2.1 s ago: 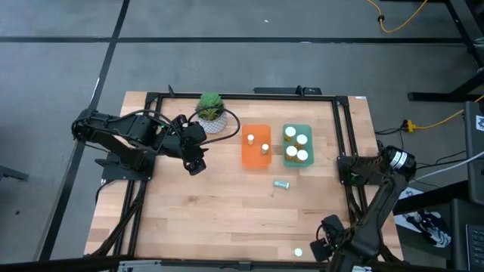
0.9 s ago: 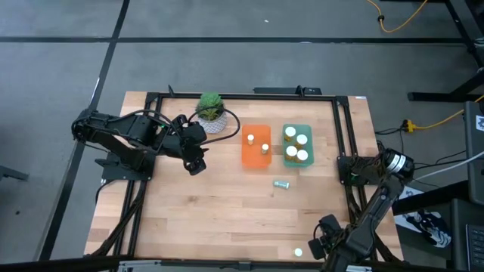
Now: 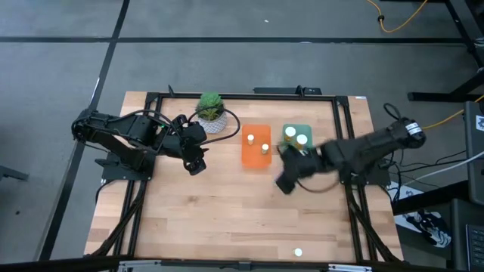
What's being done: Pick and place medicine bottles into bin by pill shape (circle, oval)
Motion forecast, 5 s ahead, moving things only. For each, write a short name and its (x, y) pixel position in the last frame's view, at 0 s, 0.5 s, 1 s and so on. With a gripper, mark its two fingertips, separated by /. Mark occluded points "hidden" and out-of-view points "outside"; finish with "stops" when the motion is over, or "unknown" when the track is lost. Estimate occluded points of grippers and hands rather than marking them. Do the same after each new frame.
robot's right gripper: (282, 176)/(286, 172) (263, 139)/(266, 135) (259, 129)/(262, 126) (264, 133)/(267, 129) (262, 136)/(265, 132) (260, 139)/(263, 135) (260, 139)/(262, 135) (260, 139)/(262, 135) (259, 140)/(263, 134) (261, 142)/(265, 135) (268, 140)/(272, 133)

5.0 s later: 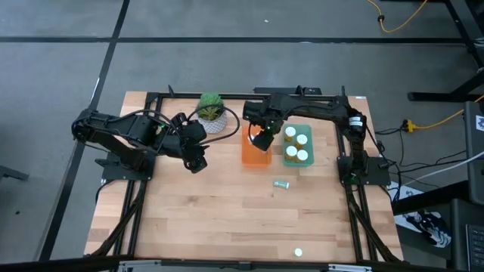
robot's right gripper: (268, 140)/(272, 133) (286, 163)/(289, 154) (293, 191)/(295, 182) (289, 193)/(293, 185) (290, 191)/(292, 183) (290, 193)/(291, 184) (289, 192)/(291, 184) (288, 193)/(289, 185) (287, 190)/(290, 179) (285, 193)/(287, 179) (285, 191)/(286, 181)

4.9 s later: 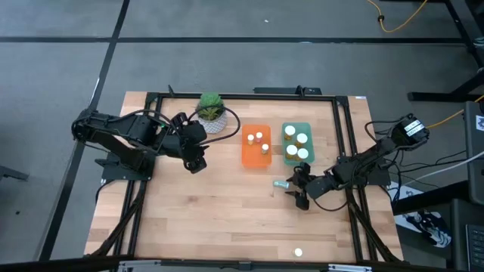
small light blue bottle: (281, 184) (281, 184) (281, 184) (278, 186) (269, 171) hidden (299, 202) (298, 204) (297, 203) stops
robot's right gripper: (285, 192)/(287, 181) (285, 191)/(286, 180) (284, 190)/(285, 180) (282, 190)/(283, 184) (275, 175)/(274, 168) (287, 175)/(288, 168) (301, 204)/(304, 199) (298, 208)/(301, 203) (297, 207)/(301, 201) stops

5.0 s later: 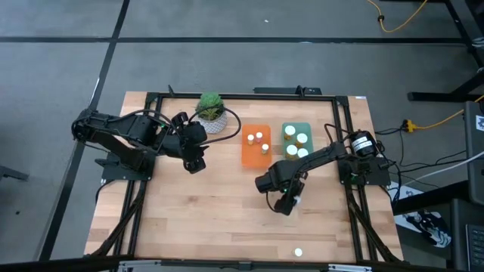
robot's right gripper: (295, 204)/(299, 197) (293, 200)/(296, 193) (288, 187)/(291, 181) (293, 174)/(295, 168) (322, 178)/(325, 172) (316, 155)/(321, 151) (292, 118)/(297, 115) (294, 119)/(299, 117) (299, 122)/(304, 120) stops

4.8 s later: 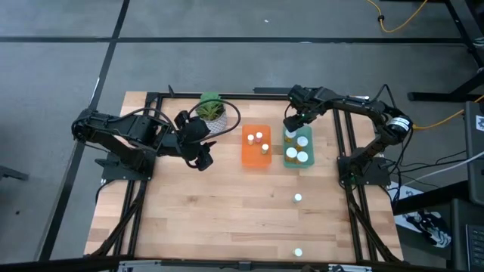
robot's left gripper: (210, 132)/(216, 142) (210, 132)/(216, 142) (210, 132)/(216, 142) (212, 132)/(217, 142) (232, 150)/(236, 160) (259, 185)/(261, 197) (271, 206)/(272, 217) (273, 212)/(274, 223) (274, 211)/(275, 223) (273, 216)/(274, 228) (273, 217)/(273, 229)
robot's right gripper: (298, 124)/(302, 122) (296, 125)/(300, 122) (293, 121)/(297, 118) (309, 141)/(313, 137) (323, 175)/(326, 171) (330, 205)/(330, 199) (332, 229)/(332, 222) (323, 258)/(321, 251) outside/(308, 266) (299, 269)/(298, 262) (294, 263)/(293, 256)

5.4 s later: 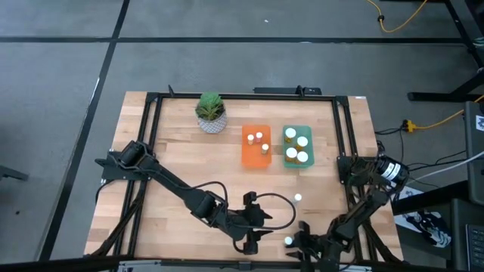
small pale yellow bottle: (288, 241) (279, 230) (269, 221) (262, 207) (257, 195) stops
robot's left gripper: (272, 219)/(272, 231) (271, 221)/(271, 233) (269, 226)/(269, 238) (267, 230)/(266, 243) (264, 233)/(264, 246) (262, 236)/(261, 248) (263, 234)/(262, 247) (264, 232)/(263, 244) stops
robot's right gripper: (286, 255)/(286, 248) (277, 244)/(277, 237) (268, 231)/(269, 226) (260, 217)/(262, 212) (254, 203)/(256, 199) (267, 209)/(269, 204) (300, 215)/(302, 211) (307, 210)/(310, 206) (306, 210)/(308, 205) (311, 206)/(313, 202) (305, 207)/(306, 203)

